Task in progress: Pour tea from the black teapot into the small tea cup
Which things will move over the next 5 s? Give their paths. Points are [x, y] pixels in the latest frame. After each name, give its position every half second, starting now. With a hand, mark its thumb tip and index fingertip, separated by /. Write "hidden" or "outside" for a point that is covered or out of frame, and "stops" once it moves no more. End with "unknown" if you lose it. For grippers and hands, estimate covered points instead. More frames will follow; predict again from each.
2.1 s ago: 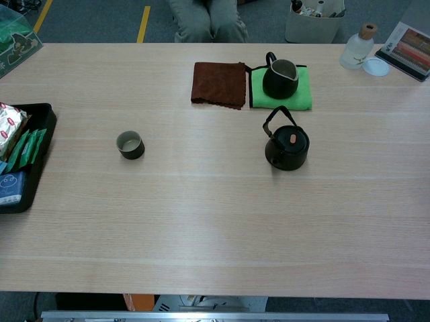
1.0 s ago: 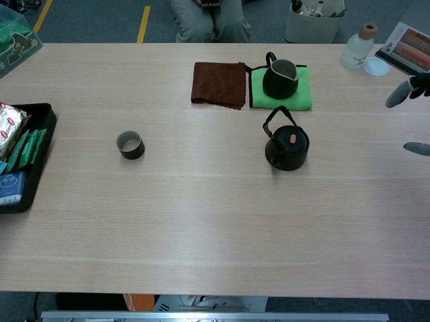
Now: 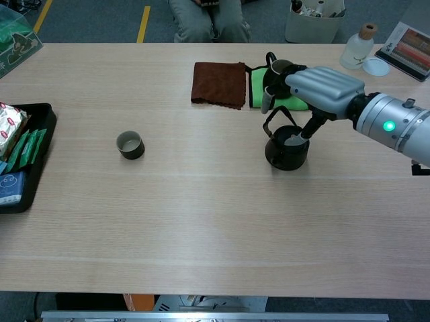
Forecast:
black teapot: [287, 143] [287, 143] [292, 145] [293, 146] [297, 149] [298, 150] [298, 150] [298, 150] [300, 152] [303, 154] [304, 156]
right robot hand: [286, 143]/[264, 113] [275, 146]/[256, 118] [285, 147]/[267, 119] [300, 153]/[279, 124] [326, 168]/[302, 138] [333, 173]/[313, 146] [329, 177]/[312, 154] [330, 181]/[315, 160] [335, 188]/[323, 168] [338, 196]/[329, 178] [325, 189]/[334, 170]

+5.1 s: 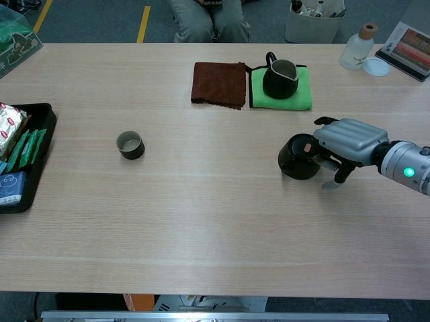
black teapot: [304, 156] [311, 160] [317, 152] [320, 140] [323, 131] [327, 125] [335, 119] [348, 111] [360, 103] [368, 99] [371, 100]
left robot hand: outside outside outside outside outside outside outside outside [67, 151]/[88, 110] [104, 153]/[125, 118] [115, 156]/[132, 126]
right robot hand: [322, 187]/[335, 168] [317, 176]/[336, 153] [309, 158]/[343, 137] [305, 136]/[350, 121] [310, 115]/[353, 110] [318, 103]/[358, 104] [324, 98]/[365, 98] [336, 89]/[379, 89] [349, 81]/[391, 81] [357, 78]/[401, 78] [361, 79]/[406, 79]

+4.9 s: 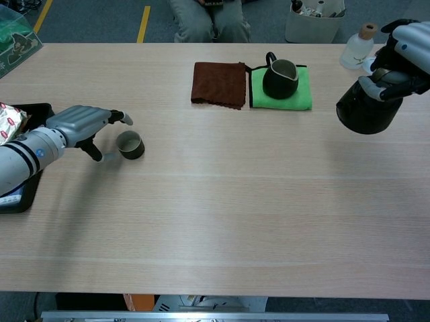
black teapot: [371, 100] [373, 101] [379, 101] [381, 101] [380, 101] [385, 100] [393, 98] [396, 98] [394, 99] [372, 102] [335, 109]
small dark tea cup: [130, 145] [130, 145] [130, 145] [134, 145] [148, 145] [180, 155] [201, 166] [205, 169] stops
left robot hand: [114, 156]/[132, 124] [118, 158]/[133, 131] [126, 159]/[140, 135] [130, 157]/[143, 135] [144, 158]/[158, 135] [175, 168]/[190, 145] [195, 180]/[212, 156] [200, 183]/[216, 159] [196, 177]/[214, 150] [160, 149]/[177, 117] [97, 117]/[111, 78]
right robot hand: [360, 78]/[405, 78] [363, 80]/[408, 79] [370, 78]/[415, 78] [372, 79]/[418, 79] [372, 79]/[418, 79] [377, 78]/[423, 78] [384, 76]/[428, 76] [387, 76]/[429, 76] [384, 78]/[429, 78] [362, 82]/[408, 82] [322, 91]/[363, 90]

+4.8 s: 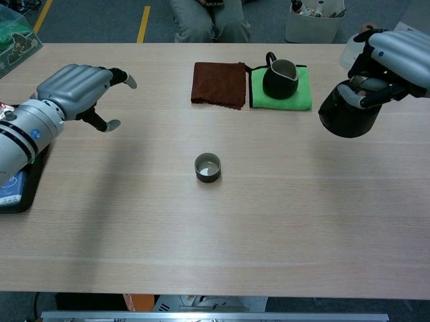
black teapot: [351, 105] [312, 113] [285, 125] [260, 131] [242, 130] [232, 131] [229, 130] [231, 129] [234, 134] [248, 131] [284, 136]
left robot hand: [119, 123]/[135, 87] [63, 107]/[76, 64] [18, 127]/[37, 80] [0, 141]/[12, 91] [0, 144]/[1, 93] outside outside outside outside [0, 146]/[7, 94] [0, 154]/[15, 103]
right robot hand: [339, 87]/[383, 85] [296, 99]/[334, 97] [266, 112]/[301, 110] [238, 121]/[269, 118] [216, 126]/[242, 121] [204, 132]/[227, 126] [202, 136]/[222, 129] [205, 133]/[225, 126] [207, 131]/[230, 126] [228, 119]/[257, 117] [267, 123]/[296, 121]

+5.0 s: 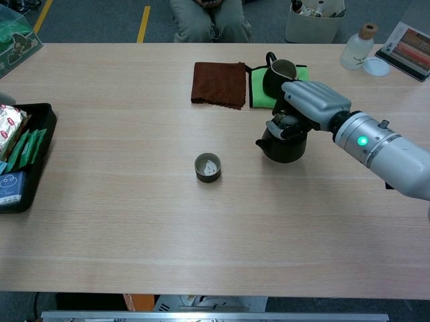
black teapot: [284, 136] [286, 145] [288, 150] [291, 154] stops
left robot hand: [0, 154]/[15, 103] [1, 159]/[17, 108] [4, 162]/[19, 112] [5, 167]/[20, 114] [7, 165]/[23, 116] [10, 167]/[25, 117] [11, 168]/[27, 118] [13, 169]/[29, 119] [10, 168]/[26, 119] [0, 160]/[17, 108] outside
right robot hand: [267, 123]/[296, 121] [270, 134]/[298, 132] [273, 141]/[301, 139] [277, 148]/[304, 143] [282, 153]/[306, 144] [283, 155]/[304, 148] [283, 158]/[297, 153] [279, 167]/[285, 141] [287, 161]/[278, 119] [306, 138]/[284, 94] outside

